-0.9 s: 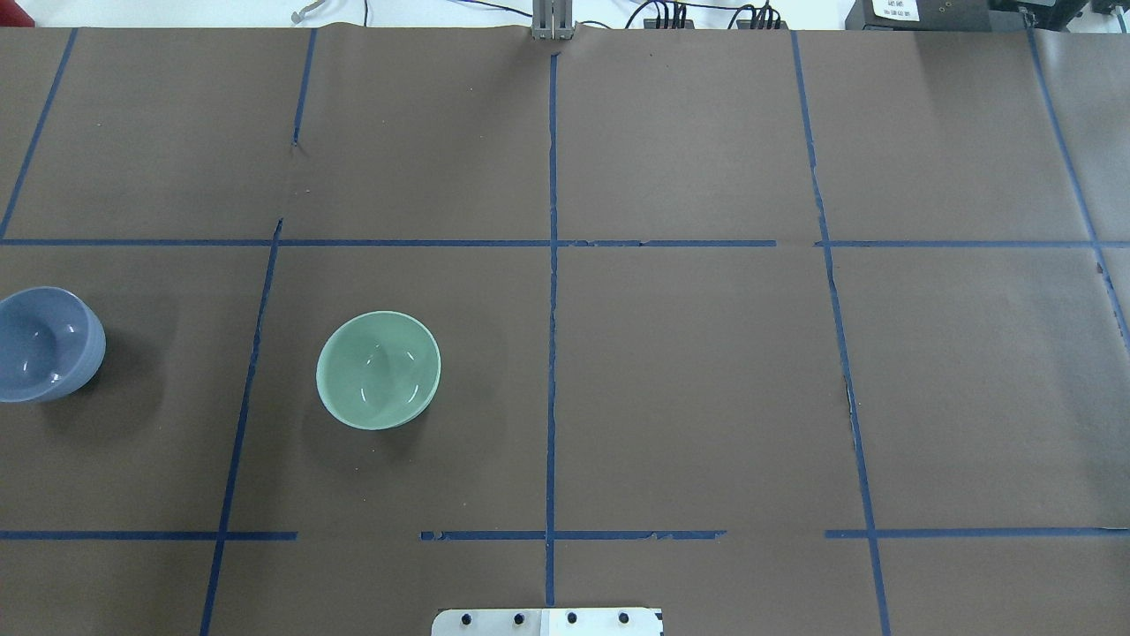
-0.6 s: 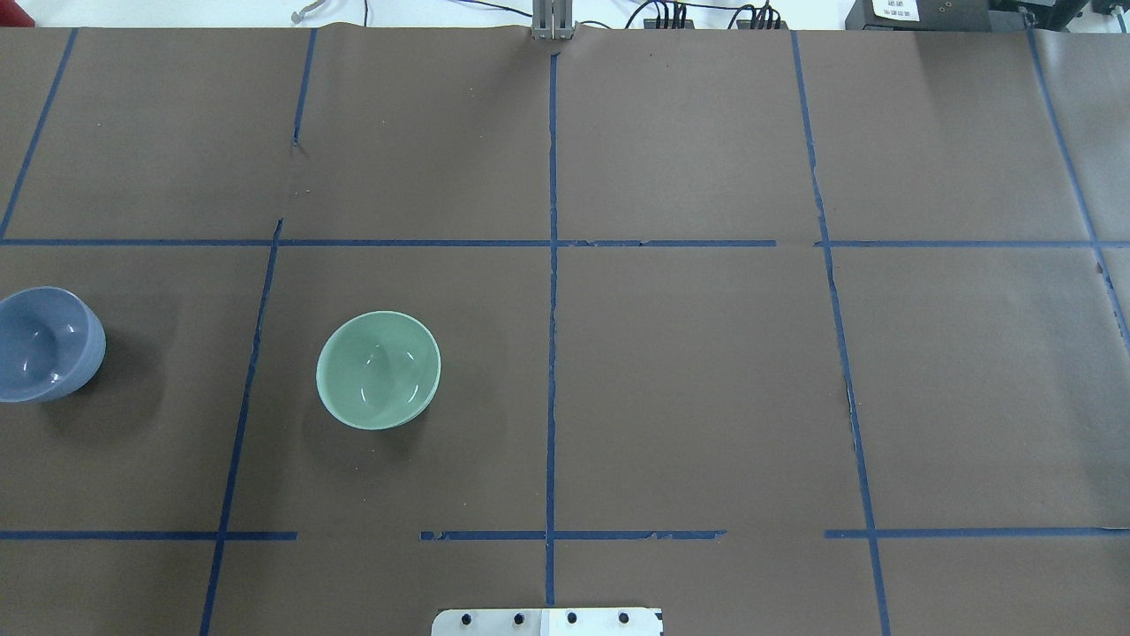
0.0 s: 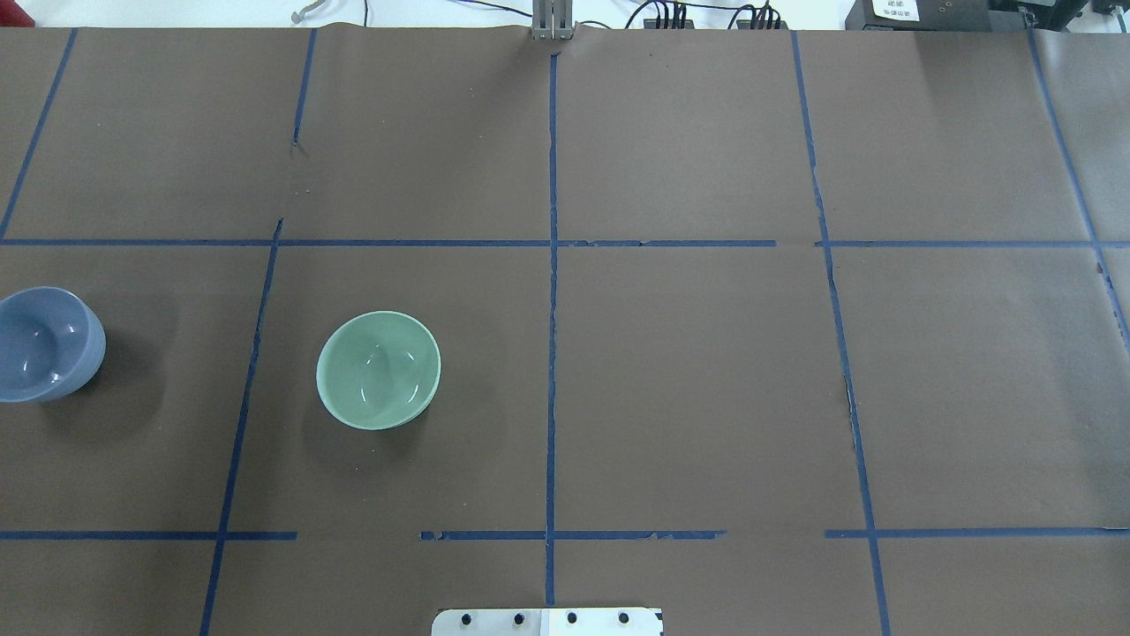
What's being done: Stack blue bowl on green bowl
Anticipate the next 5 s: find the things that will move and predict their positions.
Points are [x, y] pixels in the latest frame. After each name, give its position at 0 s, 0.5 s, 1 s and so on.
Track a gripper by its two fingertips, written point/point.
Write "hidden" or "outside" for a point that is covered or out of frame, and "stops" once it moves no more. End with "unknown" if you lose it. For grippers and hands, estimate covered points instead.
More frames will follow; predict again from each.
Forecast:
blue bowl: [44, 345] [44, 345] [44, 345] [45, 344] [50, 342] [55, 339] [67, 319] [148, 274] [280, 291] [352, 324] [363, 342]
robot's left gripper: outside outside outside outside outside outside outside [63, 262]/[67, 262] [229, 312]/[232, 311] [300, 340]/[303, 339] [312, 356]/[315, 355]

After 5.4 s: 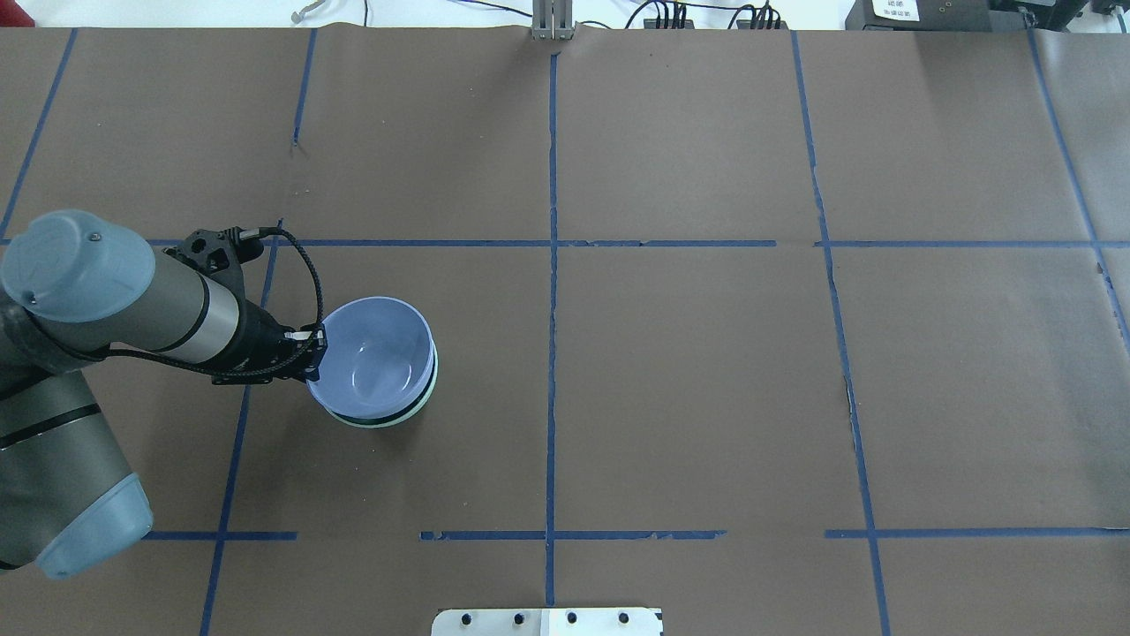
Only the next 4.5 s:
robot's left gripper: [307, 371]/[310, 370] [297, 381]/[317, 375] [265, 376]/[330, 360] [81, 294]/[150, 303] outside outside stops

